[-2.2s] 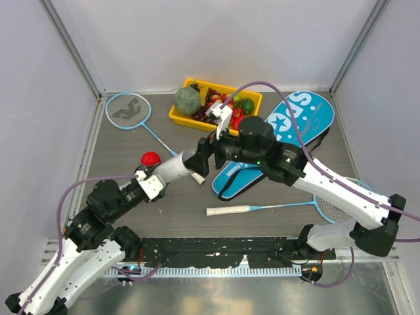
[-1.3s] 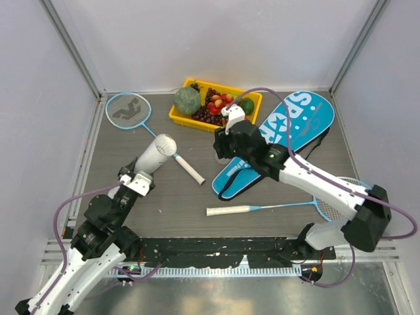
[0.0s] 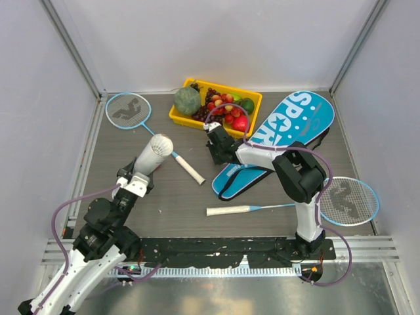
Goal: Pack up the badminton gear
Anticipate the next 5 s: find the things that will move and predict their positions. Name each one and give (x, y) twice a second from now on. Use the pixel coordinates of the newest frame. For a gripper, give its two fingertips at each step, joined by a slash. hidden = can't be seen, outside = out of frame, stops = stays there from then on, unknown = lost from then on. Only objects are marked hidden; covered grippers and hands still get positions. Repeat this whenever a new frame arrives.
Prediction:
white shuttlecock tube: (138, 169) (140, 169) (151, 171) (158, 173) (158, 174) stops
translucent tube lid: (222, 157) (219, 152) (215, 129) (194, 143) (192, 148) (191, 151) (190, 155) (189, 158) (188, 160) (189, 162) (190, 164)
robot's left gripper: (140, 158)/(154, 166) (142, 158)/(156, 166) (152, 161)/(165, 171) (161, 164)/(172, 175) (164, 167)/(174, 178) (163, 167)/(174, 178) (163, 167)/(174, 178) (164, 167)/(174, 179) (165, 168)/(175, 180) (164, 168)/(174, 180) (168, 171)/(176, 184)
robot's right gripper: (216, 160)/(217, 159) (214, 153)/(214, 153) (211, 136)/(211, 135) (194, 151)/(194, 151) (187, 163)/(187, 162) (185, 164)/(185, 163) (185, 168)/(190, 156) (200, 149)/(210, 133) (186, 161)/(190, 155) (187, 162)/(189, 158) (190, 168)/(190, 165)

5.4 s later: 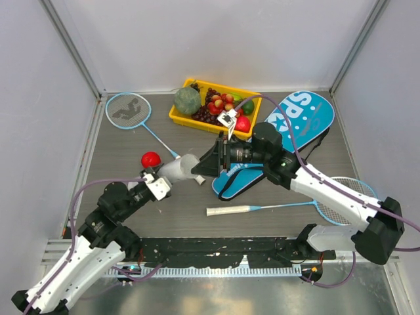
white shuttlecock tube: (161, 176) (130, 126) (107, 160) (107, 169) (111, 172) stops
translucent tube lid: (190, 166) (145, 97) hidden hidden hidden hidden hidden (110, 131) stops
robot's left gripper: (166, 165)/(175, 178) (119, 127)/(137, 133) (98, 132)/(113, 131) (98, 151)/(111, 149) (100, 161)/(116, 158) (99, 158)/(119, 152) (102, 136)/(123, 130) (149, 157)/(167, 162) (150, 167)/(166, 173) (158, 165)/(173, 172) (180, 162)/(195, 172)
robot's right gripper: (192, 169)/(198, 161) (210, 161)/(221, 150) (219, 171)/(233, 163) (222, 174)/(238, 168) (222, 172)/(239, 167) (226, 170)/(246, 168) (240, 170)/(261, 175) (250, 172)/(269, 180) (248, 172)/(261, 179) (255, 175)/(256, 175) (256, 171)/(256, 171)

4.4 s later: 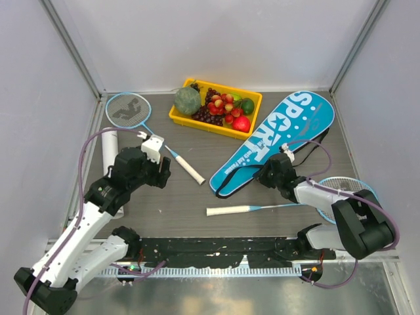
robot's left gripper: (155, 166)/(171, 173) (173, 164)/(188, 174) (211, 167)/(223, 180) (212, 164)/(224, 177) (202, 160)/(216, 174) (202, 163)/(216, 176) (214, 161)/(227, 175) (221, 168)/(232, 183) (221, 169)/(232, 184) (230, 166)/(240, 182) (233, 169)/(241, 183)
robot's right gripper: (254, 175)/(257, 177) (256, 172)/(257, 172) (253, 166)/(253, 166) (269, 157)/(277, 163) (278, 158)/(287, 166) (280, 159)/(282, 160) (280, 157)/(281, 158) (277, 156)/(278, 157) (277, 156)/(277, 157) (275, 150)/(275, 150) (273, 149)/(273, 149)

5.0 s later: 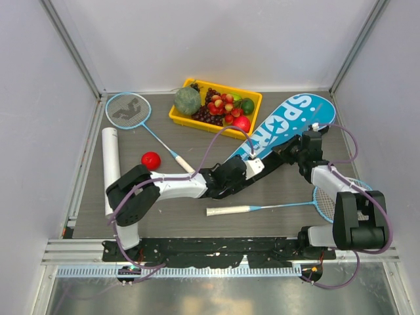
blue badminton racket: (305, 203) (305, 203) (305, 203) (305, 203) (304, 202) (302, 198) (295, 196) (289, 194) (282, 195) (277, 204) (273, 206)
robot's left gripper: (233, 169)/(241, 182) (235, 175)/(236, 175) (239, 175)/(239, 175) (240, 175)/(240, 175) (240, 175)/(240, 175) (240, 174)/(241, 174) (240, 175)/(241, 175) (241, 172)/(242, 173) (249, 161)/(249, 162) (255, 158)/(255, 158) (259, 159)/(259, 159)
robot's right gripper: (273, 149)/(273, 149) (271, 145)/(279, 155) (282, 164)/(291, 177) (287, 192)/(294, 204) (291, 200)/(296, 210) (293, 202)/(294, 203) (293, 193)/(293, 194) (282, 193)/(283, 194) (278, 199)/(278, 200) (273, 208)/(274, 209) (270, 209)/(270, 210)

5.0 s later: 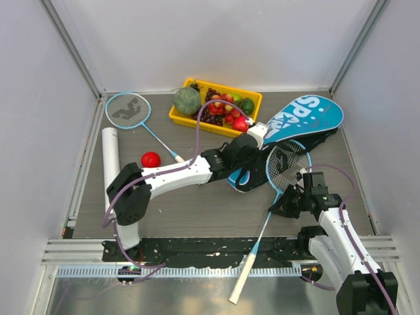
blue racket bag: (286, 140) (282, 146) (276, 148) (273, 147) (274, 148) (272, 149) (270, 152) (271, 155) stops
blue badminton racket: (273, 207) (274, 186) (276, 174) (273, 172) (267, 171) (269, 161) (271, 157) (272, 156) hidden hidden hidden
robot's left gripper: (259, 158)/(259, 159) (248, 174)/(249, 174) (245, 182)/(245, 182) (245, 186)/(245, 186) (246, 187)/(246, 187) (243, 190)/(243, 191) (240, 192)/(241, 192) (242, 194)/(243, 195) (244, 194)/(244, 195) (248, 198)/(248, 198) (247, 198)/(248, 199)
robot's right gripper: (270, 210)/(271, 211) (271, 187)/(272, 188) (272, 172)/(273, 173) (267, 174)/(268, 174) (261, 178)/(261, 178) (266, 162)/(267, 163) (269, 154)/(269, 154) (273, 151)/(273, 152) (271, 152)/(272, 152) (268, 151)/(273, 160) (269, 165)/(277, 175)

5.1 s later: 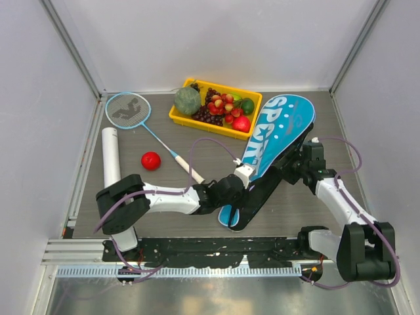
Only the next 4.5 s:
blue badminton racket: (149, 131) (149, 131) (149, 131) (149, 131) (149, 131) (150, 130) (145, 126) (140, 126) (141, 131) (144, 133)
robot's left gripper: (247, 197)/(249, 199) (240, 190)/(254, 199) (204, 158)/(222, 159) (176, 162)/(189, 156) (176, 168)/(187, 162) (178, 166)/(183, 163) (169, 153)/(174, 150) (157, 154)/(162, 150) (146, 162)/(152, 158) (142, 168)/(147, 165)
robot's right gripper: (270, 165)/(279, 174) (275, 165)/(285, 172) (276, 161)/(286, 168) (274, 159)/(283, 164) (273, 158)/(282, 163) (273, 157)/(281, 162) (268, 159)/(277, 163) (233, 159)/(245, 165) (188, 137)/(200, 144) (155, 134)/(166, 141)

